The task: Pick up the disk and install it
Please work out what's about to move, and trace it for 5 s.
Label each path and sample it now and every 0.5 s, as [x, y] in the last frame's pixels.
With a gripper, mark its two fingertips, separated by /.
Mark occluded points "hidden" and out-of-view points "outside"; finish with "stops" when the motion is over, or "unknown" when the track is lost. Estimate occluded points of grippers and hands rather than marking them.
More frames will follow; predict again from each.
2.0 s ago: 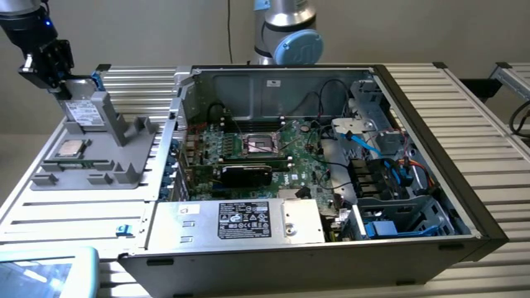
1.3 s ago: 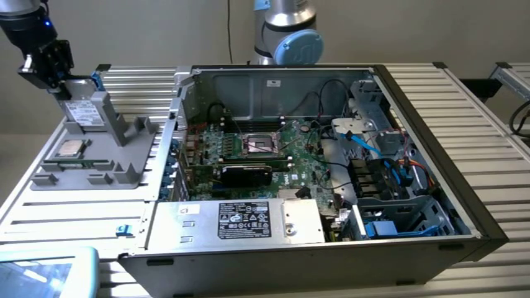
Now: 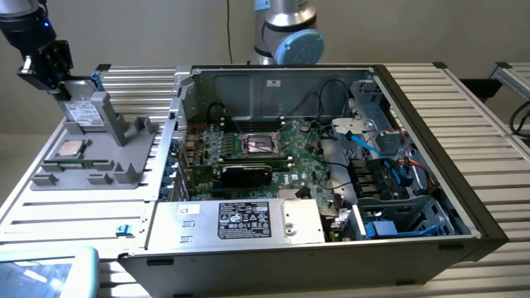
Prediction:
hard disk in blue caddy: [85, 105] [85, 104] [84, 103] [83, 100] [80, 95] [78, 90] [74, 82] [70, 74] [68, 68] [67, 61] [66, 54]
gripper: [73, 95]/[67, 102] [72, 94]/[67, 101] [72, 92]/[66, 100] [70, 89]/[64, 97] [67, 84]/[61, 92] [64, 79]/[58, 87] [60, 71]/[53, 79] [55, 63]/[48, 70] [52, 57]/[45, 64] [51, 50]/[43, 58] [49, 42]/[42, 49]

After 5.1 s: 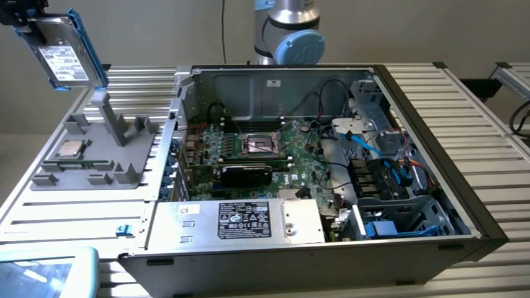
hard disk in blue caddy: [65, 52] [67, 43] [69, 34] [69, 27] [68, 24] [71, 23] [76, 24] [82, 24] [88, 25] [95, 26] [104, 26]
gripper: [49, 40]/[42, 47] [50, 30]/[42, 37] [53, 21]/[45, 27] [53, 13]/[45, 20] [50, 9]/[41, 15] [48, 9]/[39, 15] [49, 11]/[40, 18] [57, 12]/[48, 19] [66, 11]/[58, 18] [76, 10]/[68, 17] [86, 10]/[78, 17]

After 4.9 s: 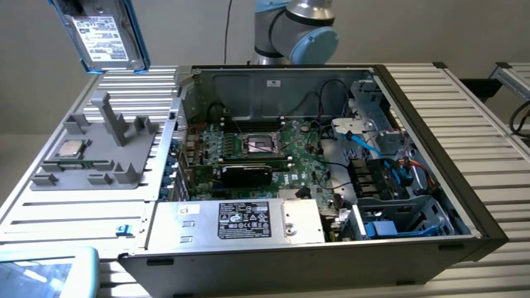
hard disk in blue caddy: [102, 26] [111, 27] [120, 28] [129, 28] [134, 31] [142, 32] [151, 32] [162, 31] [175, 32] [188, 32] [201, 32]
gripper: [84, 10]/[76, 17] [93, 10]/[86, 18] [102, 11]/[95, 18] [111, 11]/[105, 18] [116, 14]/[110, 21] [123, 16]/[117, 23] [134, 14]/[128, 22] [148, 13]/[142, 21] [161, 13]/[156, 21] [174, 12]/[170, 21] [183, 13]/[180, 22]

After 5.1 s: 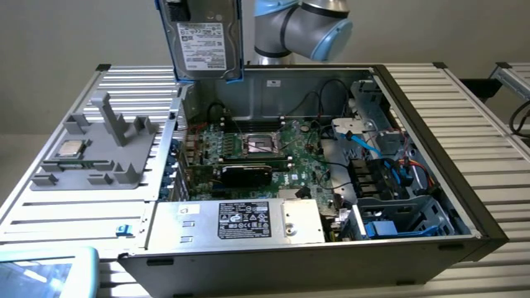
hard disk in blue caddy: [204, 32] [210, 35] [213, 36] [215, 40] [220, 44] [227, 47] [232, 51] [238, 55] [247, 60] [261, 65] [277, 68]
gripper: [185, 13]/[182, 22] [193, 15]/[190, 24] [194, 17]/[192, 26] [196, 20]/[193, 30] [201, 24]/[198, 34] [208, 27]/[205, 38] [214, 30]/[212, 41] [218, 34]/[216, 46] [227, 39]/[226, 51] [240, 42]/[239, 55] [256, 45]/[256, 58]

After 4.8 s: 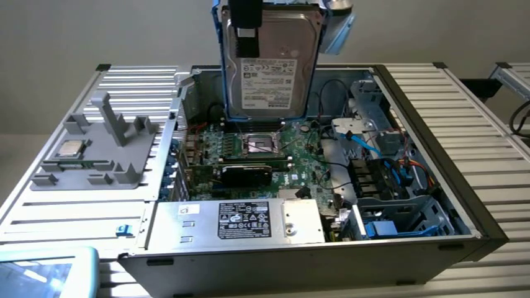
hard disk in blue caddy: [270, 67] [288, 70] [307, 73] [325, 77] [343, 80] [361, 83] [379, 88] [397, 92] [416, 97] [436, 101] [453, 104]
gripper: [249, 44]/[249, 57] [266, 46]/[267, 60] [284, 49]/[286, 64] [301, 52]/[304, 67] [316, 54]/[321, 69] [335, 55]/[340, 71] [352, 58]/[360, 75] [370, 63]/[380, 80] [390, 68]/[401, 86] [412, 71]/[425, 90] [432, 74]/[446, 93]

